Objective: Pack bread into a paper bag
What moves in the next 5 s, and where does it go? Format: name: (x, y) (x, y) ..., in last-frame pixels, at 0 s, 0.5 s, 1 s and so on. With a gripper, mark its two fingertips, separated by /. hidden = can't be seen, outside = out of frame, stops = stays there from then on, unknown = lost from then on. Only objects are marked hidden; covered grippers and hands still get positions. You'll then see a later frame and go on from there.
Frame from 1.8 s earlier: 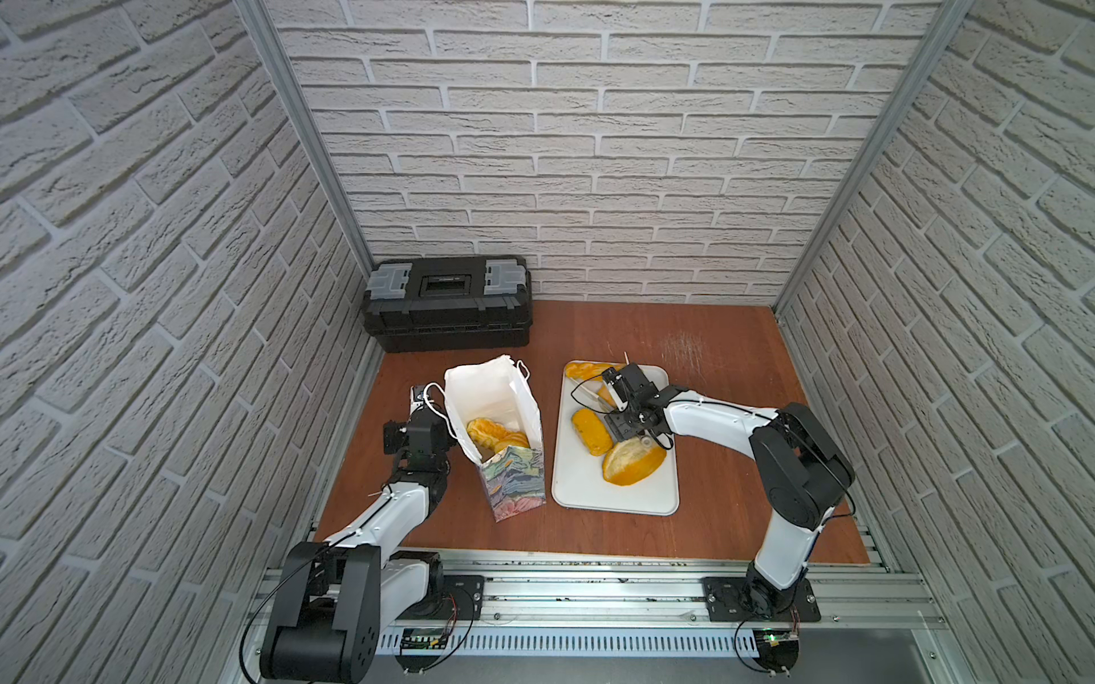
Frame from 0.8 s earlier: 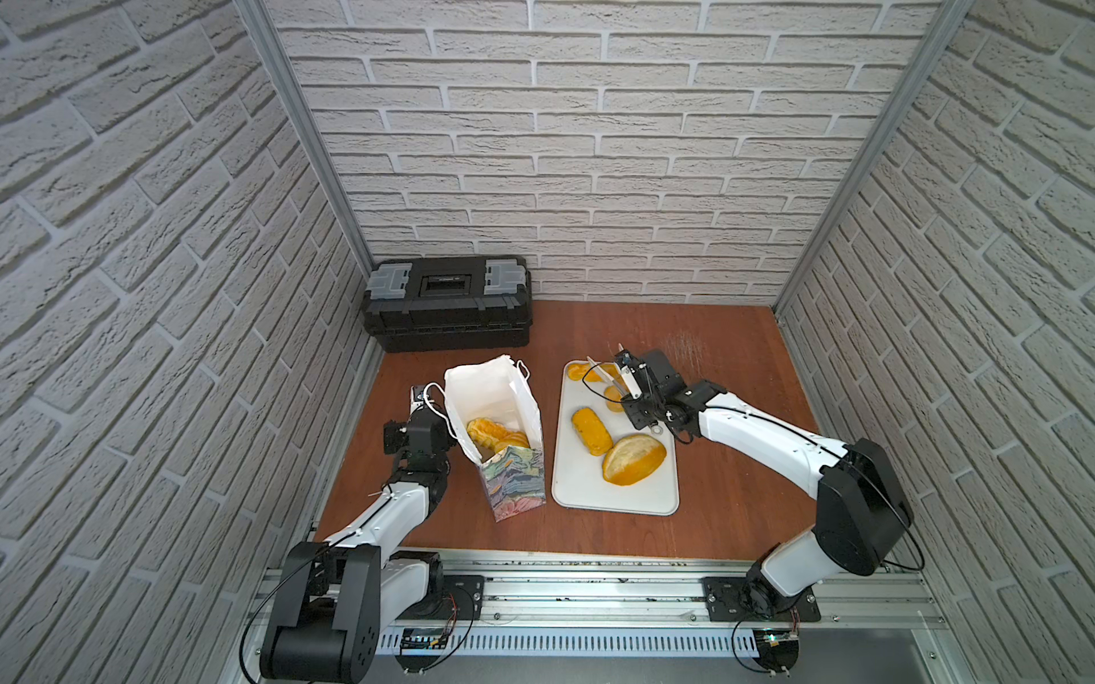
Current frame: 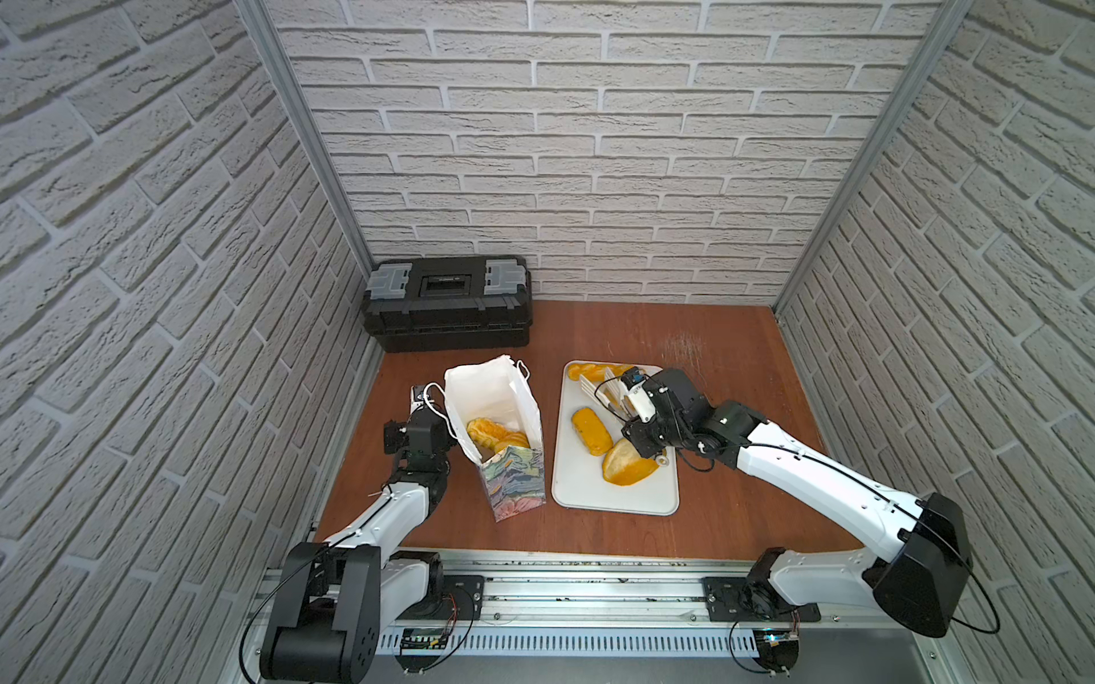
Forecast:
short ridged yellow loaf: (592, 431) (592, 431) (592, 431) (589, 415) (584, 396) (580, 376) (571, 309) (529, 301) (495, 347) (475, 375) (474, 380)
robot's right gripper: (623, 433)/(636, 425) (624, 460)/(641, 448) (621, 466)/(640, 452) (618, 471)/(636, 458) (621, 462)/(628, 457) (618, 421)/(626, 415) (617, 362)/(626, 355) (582, 366)/(591, 356) (553, 406)/(560, 394) (546, 426)/(553, 415) (543, 430)/(550, 419)

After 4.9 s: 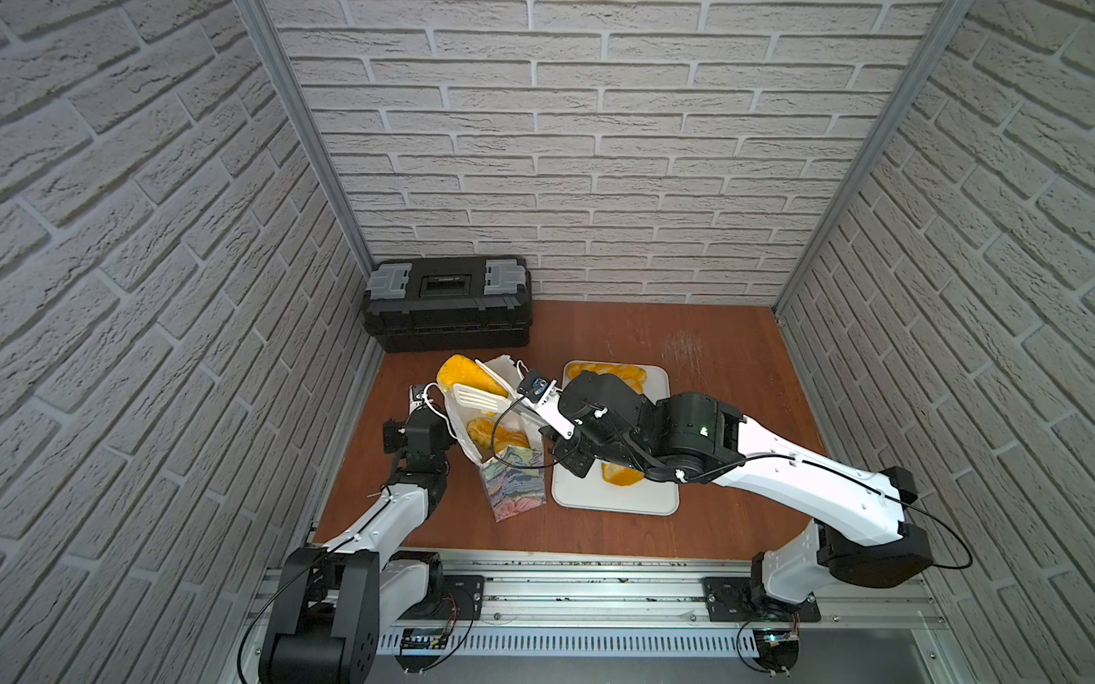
short ridged yellow loaf: (474, 380) (476, 383) (480, 384) (500, 413) (510, 426) stops
robot's right gripper: (543, 430)/(551, 419) (543, 435)/(550, 424) (543, 435)/(552, 422) (541, 435)/(554, 417) (540, 432)/(553, 414) (575, 375)/(593, 357) (642, 357)/(660, 347) (646, 387)/(663, 381) (635, 410)/(652, 403) (638, 419)/(657, 412) (647, 416)/(667, 410)

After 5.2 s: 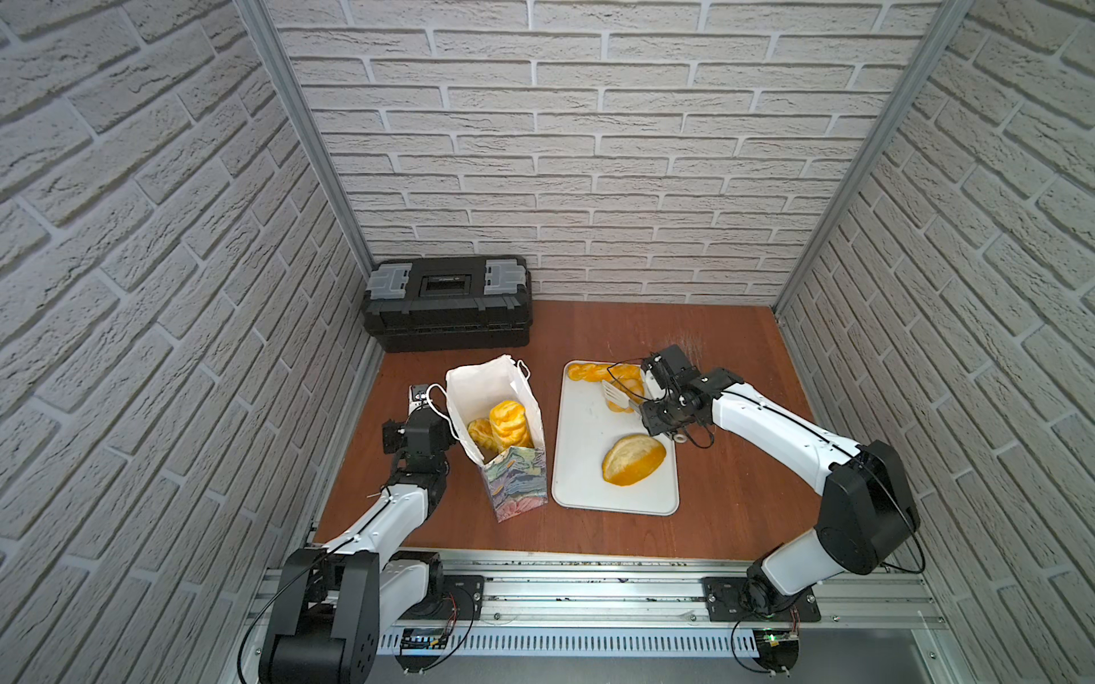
round knotted bread roll: (623, 395) (625, 392) (624, 394) (616, 364) (570, 319) (510, 308) (456, 354) (474, 377) (478, 384) (488, 429) (489, 427)
robot's left gripper: (393, 422)/(436, 411) (393, 422)/(436, 411) (393, 422)/(436, 411) (393, 422)/(436, 411) (393, 422)/(436, 411) (392, 423)/(435, 411) (382, 429)/(424, 414) stops
robot's right gripper: (646, 422)/(666, 416) (640, 429)/(661, 422) (645, 428)/(658, 424) (645, 402)/(657, 398) (626, 361)/(638, 356) (571, 347)/(583, 336) (532, 394)/(543, 381) (539, 411)/(549, 399) (539, 419)/(550, 407) (536, 424)/(553, 403) (536, 400)/(554, 378)

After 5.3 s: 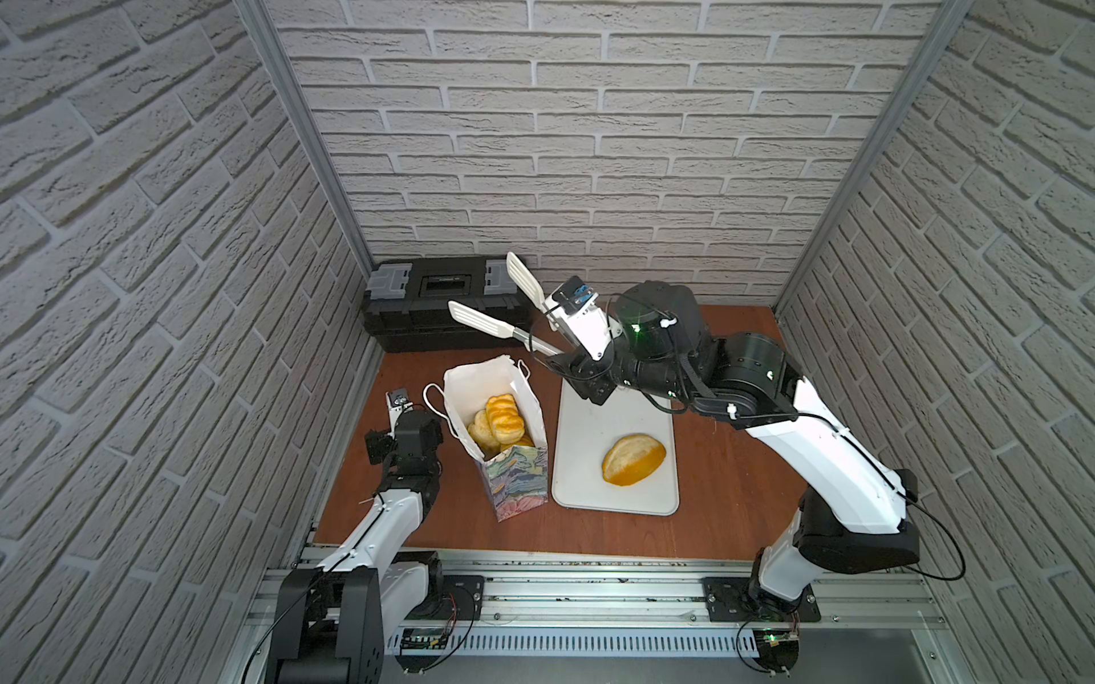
long twisted bread: hidden hidden (606, 373) (606, 373) (605, 373) (600, 377) (595, 381) (587, 386) (586, 385) (585, 386) (584, 373)
robot's right gripper: (551, 357)/(573, 334) (611, 342)/(633, 327) (643, 371)/(663, 361) (657, 390)/(675, 382) (651, 400)/(667, 393) (647, 410)/(662, 404) (637, 426)/(651, 420) (635, 423)/(649, 416) (636, 419)/(648, 411) (639, 419)/(646, 415) (645, 407)/(651, 403)

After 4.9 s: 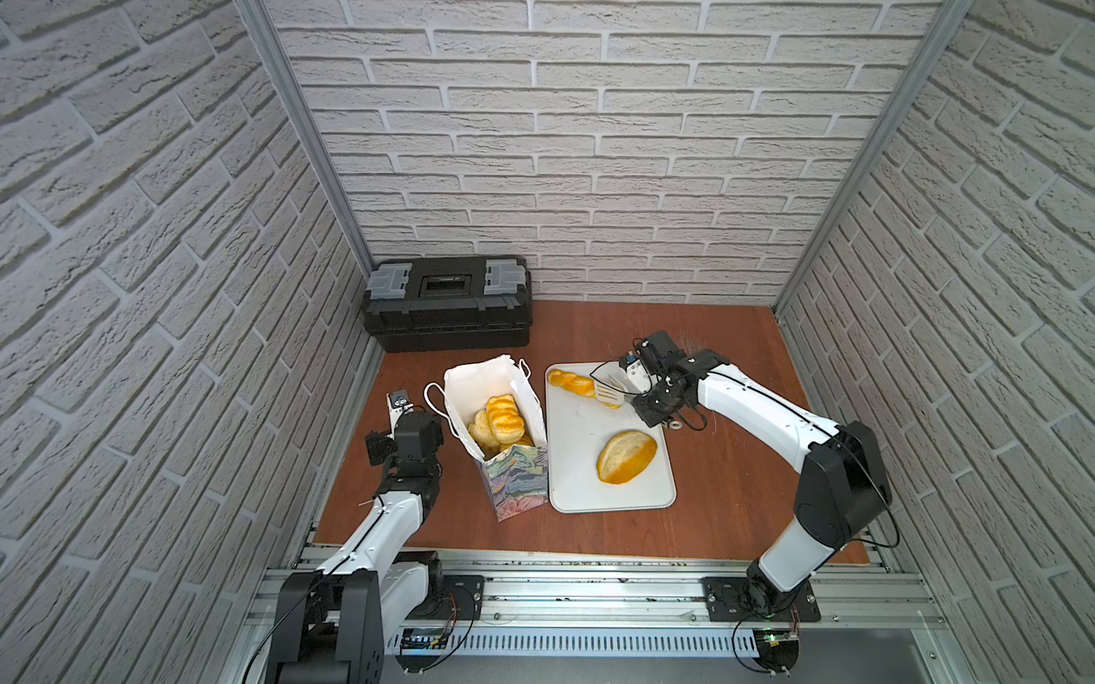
long twisted bread: (585, 386) (584, 336) (557, 295) (533, 299) (522, 328) (512, 357) (505, 357) (501, 352) (498, 351) (493, 358) (494, 366)
robot's right gripper: (642, 414)/(649, 410) (649, 379)/(657, 375) (643, 349)/(651, 344) (640, 365)/(648, 358) (616, 395)/(623, 385) (621, 406)/(628, 395) (615, 396)/(622, 384) (610, 395)/(616, 384) (598, 384)/(601, 373) (590, 393)/(592, 383) (586, 402)/(587, 393)

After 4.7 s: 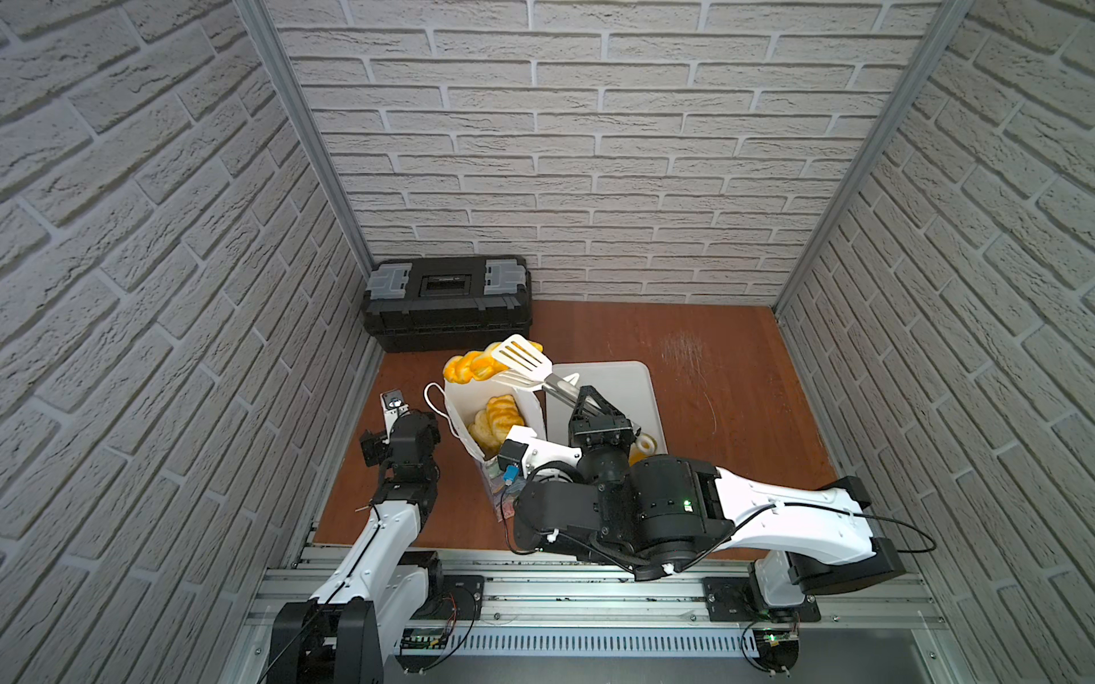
long twisted bread: (493, 363) (493, 372) (484, 406) (481, 419) stops
robot's right gripper: (587, 399)/(588, 390) (587, 403)/(587, 394) (585, 408)/(587, 389) (624, 356)/(636, 340) (662, 383)/(674, 369) (677, 433)/(684, 426) (691, 477)/(699, 471) (705, 514)/(713, 509) (685, 511)/(692, 507) (677, 491)/(684, 487) (666, 467)/(673, 463)

